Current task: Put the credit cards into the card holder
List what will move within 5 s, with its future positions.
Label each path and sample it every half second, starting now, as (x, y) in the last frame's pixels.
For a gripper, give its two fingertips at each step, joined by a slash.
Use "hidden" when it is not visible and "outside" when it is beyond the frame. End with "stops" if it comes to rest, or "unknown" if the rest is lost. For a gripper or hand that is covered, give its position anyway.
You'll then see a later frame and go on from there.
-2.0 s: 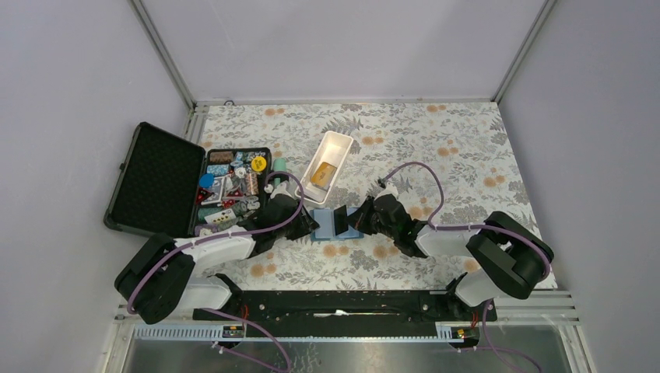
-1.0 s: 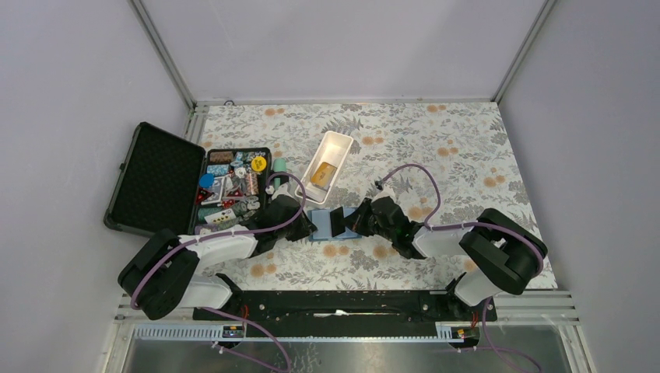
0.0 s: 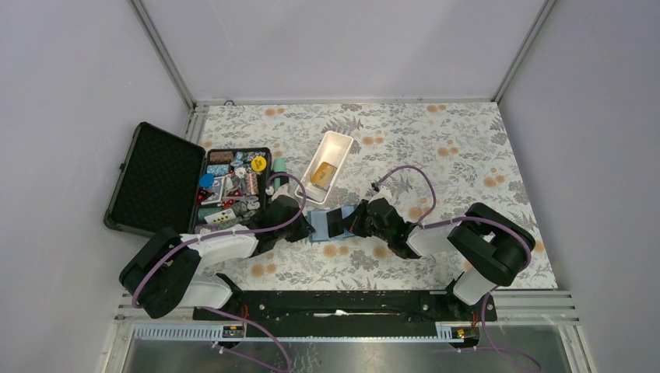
black credit card: (335, 223) (333, 223) (330, 223) (326, 224) (324, 224) stops
robot's left gripper: (313, 230)/(314, 229) (313, 230)/(314, 230) (312, 230)/(314, 229) (307, 230)/(315, 227) (309, 229)/(316, 227) (309, 229)/(315, 228) (305, 225)/(313, 223) (306, 221)/(311, 220) stops
robot's right gripper: (341, 222)/(341, 222) (339, 222)/(339, 222) (336, 223)/(336, 223) (332, 223)/(334, 224) (326, 224)/(330, 225) (322, 225)/(328, 225) (321, 226)/(330, 225) (319, 225)/(331, 224) (317, 223)/(330, 221) (315, 225)/(327, 222) (316, 224)/(333, 218)

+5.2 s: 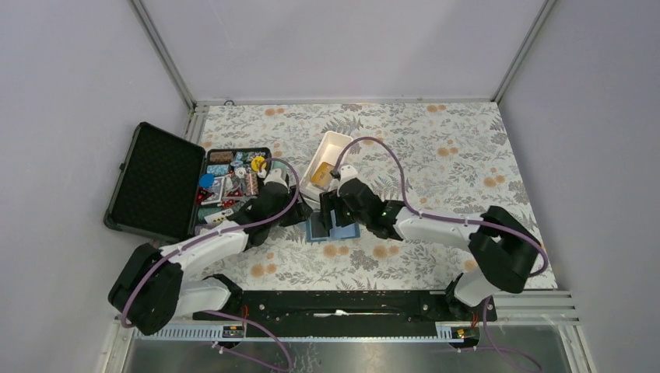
black credit card: hidden hidden hidden hidden hidden hidden hidden hidden (310, 188) (312, 184) (322, 174)
robot's left gripper: (299, 213)/(311, 210) (274, 197)/(299, 189) (245, 179)/(274, 173) (239, 182)/(269, 176) (238, 182)/(268, 176) (238, 183)/(268, 177) (237, 183)/(267, 177) (237, 183)/(267, 177) (237, 183)/(267, 177) (237, 183)/(267, 177) (269, 190)/(290, 186)
robot's right gripper: (320, 217)/(340, 209) (317, 193)/(334, 184) (308, 193)/(323, 184) (305, 197)/(319, 187) (302, 201)/(313, 191) (301, 203)/(311, 193) (302, 201)/(310, 193) (304, 197)/(309, 193) (307, 192)/(308, 191) (311, 178)/(311, 178) (326, 171)/(326, 171)

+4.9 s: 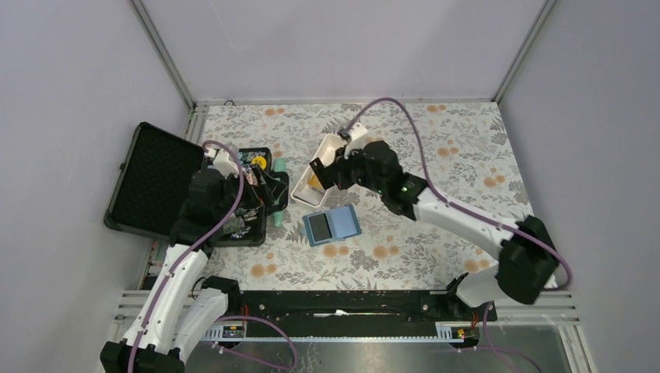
black credit card: (322, 173) (321, 184) (321, 195) (321, 207) (321, 220) (321, 229) stops
robot's left gripper: (262, 188)/(285, 184) (304, 197)/(313, 201) (318, 201)/(319, 202) (315, 205)/(315, 205) (321, 224)/(321, 224) (322, 231)/(322, 231) (325, 229)/(325, 229) stops
robot's right gripper: (324, 170)/(324, 170) (326, 193)/(326, 193) (328, 194)/(328, 194) (335, 195)/(340, 193) (353, 206)/(366, 204) (353, 218)/(365, 216) (350, 224)/(360, 222) stops

